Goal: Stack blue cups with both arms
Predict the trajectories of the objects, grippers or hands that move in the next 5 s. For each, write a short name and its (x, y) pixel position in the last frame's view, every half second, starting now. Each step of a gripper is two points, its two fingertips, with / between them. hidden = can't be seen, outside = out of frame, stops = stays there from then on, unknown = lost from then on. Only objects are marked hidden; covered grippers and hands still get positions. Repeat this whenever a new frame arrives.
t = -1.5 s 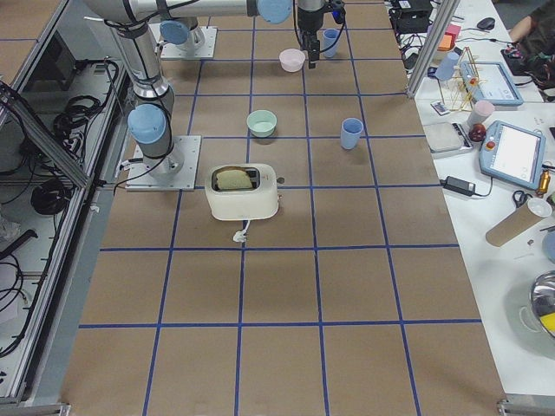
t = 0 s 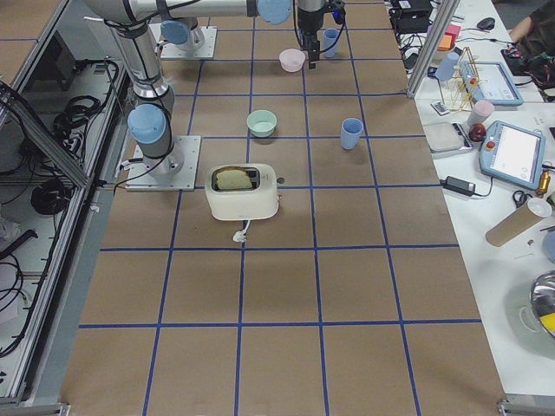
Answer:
blue cup: (351, 133) (351, 133) (351, 133) (351, 133) (351, 133) (351, 133) (350, 133) (348, 127) (346, 117) (331, 92) (313, 64)
blue cup: (330, 42) (330, 42) hidden hidden hidden (329, 49) (321, 70) hidden hidden hidden (313, 81)
robot's left gripper: outside outside/(318, 11) (329, 20)/(331, 32) (330, 30)/(332, 40) (331, 39)/(331, 40) (334, 48)/(334, 48) (323, 73)/(323, 73) (312, 81)/(312, 84) (314, 48)/(316, 61) (295, 3)/(294, 16) outside/(286, 4)
robot's right gripper: (306, 51)/(312, 68) (306, 51)/(312, 68) (315, 58)/(320, 76) (332, 83)/(336, 101) (347, 112)/(351, 130) (350, 126)/(353, 144) (349, 132)/(351, 145) (351, 136)/(351, 137) (347, 116)/(347, 117) (326, 74)/(326, 75) (305, 52)/(305, 53)

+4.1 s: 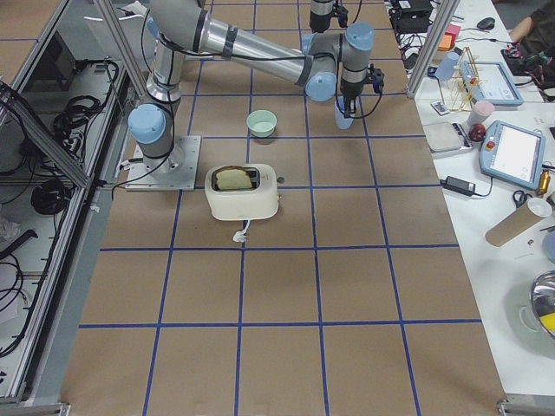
blue cup: (345, 114) (327, 86) (309, 57) (307, 55) (310, 59) (313, 62) (314, 69) stops
robot's left gripper: (312, 38)/(314, 51) outside/(289, 11) outside/(286, 3) stops
robot's right gripper: (344, 108)/(344, 109) (320, 65)/(320, 66) (304, 53)/(304, 53) (307, 57)/(307, 57) (310, 60)/(310, 60) (312, 63)/(312, 63) (314, 65)/(314, 66) (321, 57)/(320, 67) (333, 54)/(335, 69) (320, 50)/(327, 66) (315, 54)/(323, 70)

